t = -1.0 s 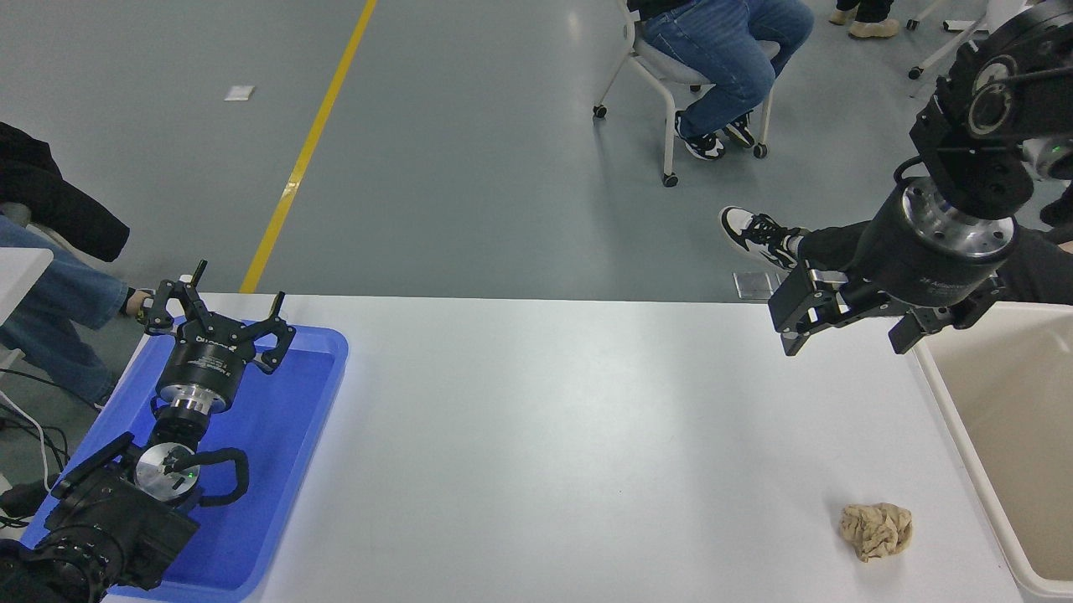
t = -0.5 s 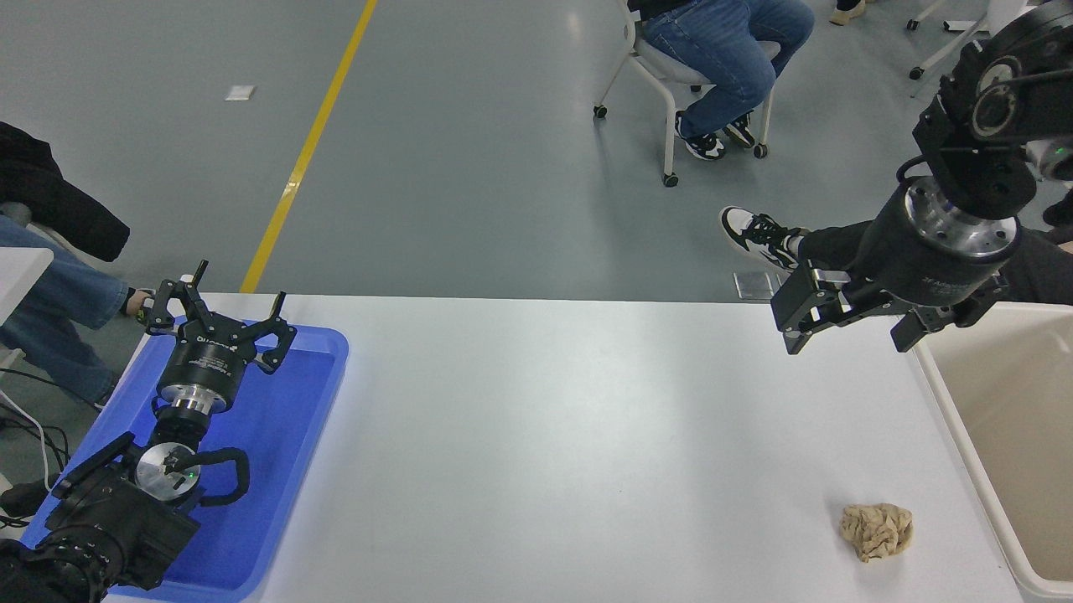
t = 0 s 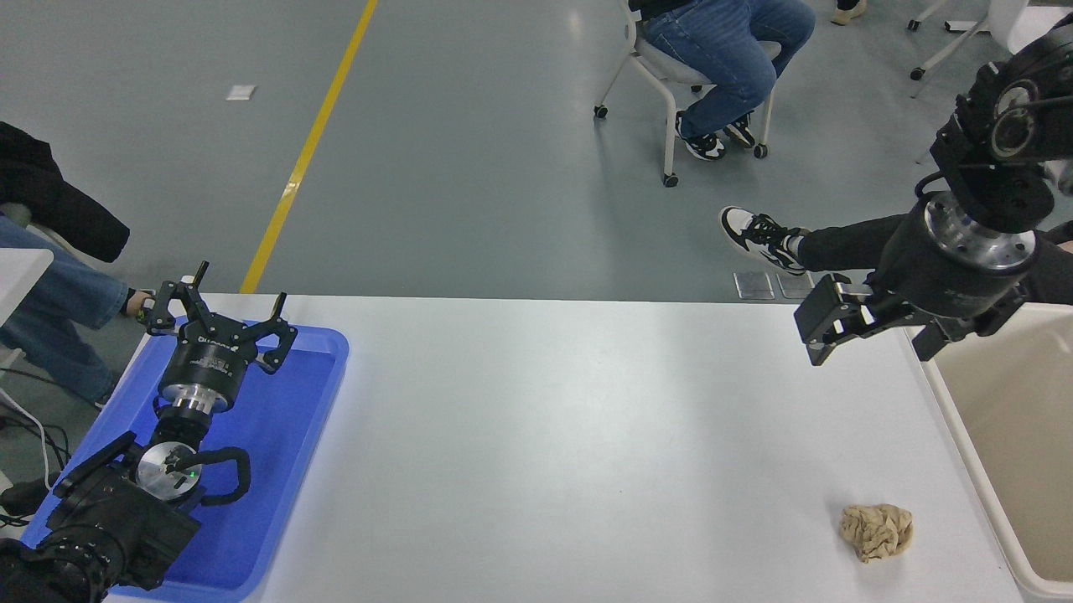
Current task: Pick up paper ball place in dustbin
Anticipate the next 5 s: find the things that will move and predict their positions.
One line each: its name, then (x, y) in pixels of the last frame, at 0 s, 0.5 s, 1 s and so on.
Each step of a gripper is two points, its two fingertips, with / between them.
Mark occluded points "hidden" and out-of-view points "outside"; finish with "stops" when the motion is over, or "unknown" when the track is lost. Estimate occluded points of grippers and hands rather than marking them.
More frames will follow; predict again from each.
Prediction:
crumpled brown paper ball: (875, 531) (875, 531) (875, 531) (875, 531) (876, 533) (877, 536) (882, 518) (896, 470) (986, 382) (1027, 344) hidden
robot's right gripper: (820, 354)/(919, 352) (908, 404)/(1006, 404) (898, 478)/(984, 483) (885, 509)/(964, 515) (854, 516)/(928, 523) (853, 523)/(919, 529) (871, 535)/(871, 535) (892, 465)/(892, 465) (978, 374)/(978, 374) (1029, 328)/(1029, 328) outside

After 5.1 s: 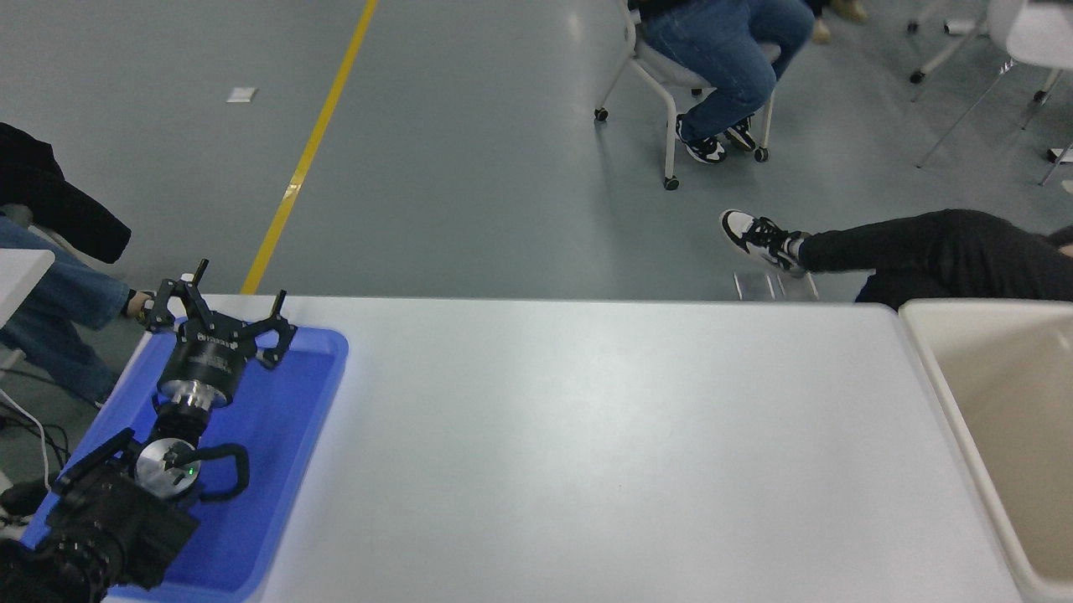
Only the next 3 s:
crumpled brown paper ball: hidden hidden hidden (1062, 393) (1038, 414) hidden hidden
robot's right gripper: outside outside outside (1054, 377)/outside (1040, 386)/outside (1003, 361)/(1061, 413) (923, 267)/(917, 330)

